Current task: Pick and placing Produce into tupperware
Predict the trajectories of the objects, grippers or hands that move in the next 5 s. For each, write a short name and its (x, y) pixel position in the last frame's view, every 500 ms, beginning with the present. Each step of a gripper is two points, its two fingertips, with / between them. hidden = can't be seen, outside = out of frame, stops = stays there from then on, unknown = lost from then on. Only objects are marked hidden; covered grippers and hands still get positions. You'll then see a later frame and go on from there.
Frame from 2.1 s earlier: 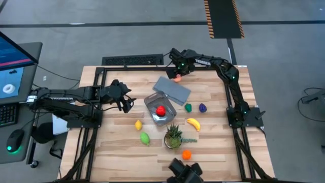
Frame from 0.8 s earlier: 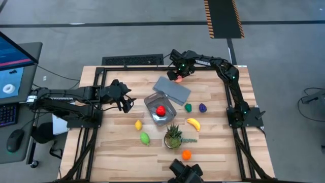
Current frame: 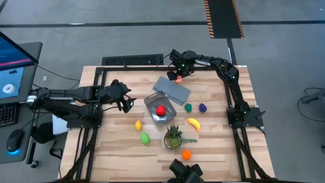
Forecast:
peach: (178, 79) (178, 79) (178, 78) (177, 76) (175, 75) (173, 73) (174, 71) hidden (170, 68) (167, 79) (163, 88)
robot's left gripper: (131, 91)/(136, 98) (131, 91)/(136, 98) (132, 90)/(136, 98) (132, 90)/(137, 98) (132, 90)/(137, 98) (132, 90)/(137, 98) (132, 90)/(137, 98) (133, 90)/(137, 97) (133, 90)/(137, 97) (131, 88)/(136, 95) (126, 85)/(131, 92)
robot's right gripper: (174, 80)/(182, 78) (175, 81)/(182, 79) (174, 79)/(181, 76) (174, 78)/(181, 76) (172, 78)/(178, 75) (169, 76)/(176, 74) (171, 74)/(177, 71) (171, 67)/(177, 63) (169, 72)/(174, 67) (165, 83)/(170, 77) (162, 95)/(166, 88)

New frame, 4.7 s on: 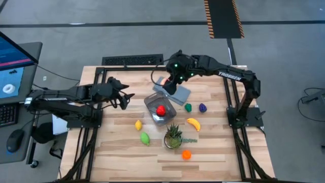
peach: (166, 83) (161, 91) (158, 97) (155, 103) (154, 102) (154, 103) (153, 104) (152, 104) hidden hidden hidden
robot's right gripper: (164, 88)/(168, 81) (161, 96)/(165, 89) (157, 102)/(162, 96) (153, 107)/(157, 102) (152, 106)/(157, 100) (151, 106)/(156, 101) (150, 107)/(154, 101) (150, 108)/(154, 101) (150, 107)/(154, 101) (150, 107)/(154, 101) (152, 107)/(157, 100)

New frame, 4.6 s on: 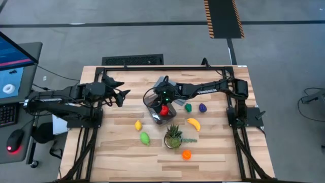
robot's left gripper: (124, 83)/(130, 90) (124, 83)/(130, 90) (124, 82)/(129, 89) (124, 83)/(129, 90) (126, 91)/(130, 98) (130, 104)/(133, 112) stops
robot's right gripper: (150, 107)/(155, 100) (154, 108)/(159, 101) (160, 103)/(165, 95) (177, 104)/(182, 97) (190, 103)/(196, 98) (200, 101)/(206, 95) (206, 105)/(213, 100) (205, 106)/(212, 103) (204, 104)/(212, 102) (202, 107)/(210, 104) (200, 110)/(207, 107)

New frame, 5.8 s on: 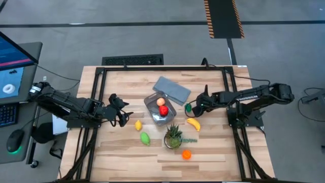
purple grapes: hidden hidden hidden hidden hidden (197, 100) (189, 101) (179, 104) (170, 107) (164, 105) (159, 103)
robot's right gripper: (196, 111)/(204, 107) (197, 108)/(204, 105) (198, 108)/(205, 105) (198, 107)/(204, 105) (197, 104)/(204, 102) (193, 103)/(198, 100) (189, 105)/(192, 102) (179, 109)/(182, 106) (167, 110)/(170, 106) (161, 110)/(164, 105) (154, 107)/(158, 102)

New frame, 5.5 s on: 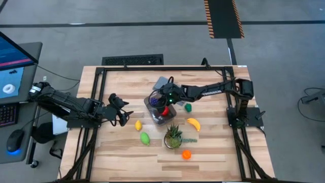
robot's left gripper: (129, 104)/(133, 111) (129, 104)/(133, 111) (129, 104)/(133, 111) (129, 104)/(133, 111) (129, 103)/(133, 111) (129, 103)/(133, 111) (129, 103)/(133, 111) (129, 103)/(133, 111) (130, 104)/(133, 112) (130, 108)/(133, 116) (129, 112)/(132, 120)
robot's right gripper: (152, 106)/(156, 102) (152, 105)/(156, 100) (152, 105)/(156, 100) (152, 105)/(156, 100) (152, 104)/(156, 98) (153, 105)/(158, 99) (153, 106)/(157, 100) (153, 107)/(157, 100) (153, 107)/(157, 101) (157, 105)/(161, 98) (170, 103)/(174, 94)

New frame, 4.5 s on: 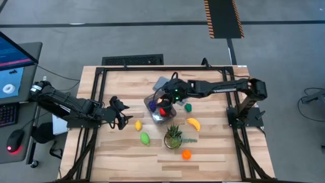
robot's left gripper: (130, 108)/(133, 116) (129, 112)/(132, 120) (131, 113)/(134, 121) (132, 115)/(132, 124) (135, 119)/(136, 127) (134, 122)/(139, 127) (132, 123)/(138, 126) (133, 123)/(140, 124) (134, 122)/(141, 125) stops
robot's right gripper: (157, 105)/(161, 98) (170, 103)/(174, 94) (184, 108)/(189, 99) (193, 112)/(196, 105) (193, 111)/(195, 105) (193, 113)/(195, 106) (193, 116)/(195, 108) (199, 113)/(200, 105) (203, 111)/(204, 103) stops

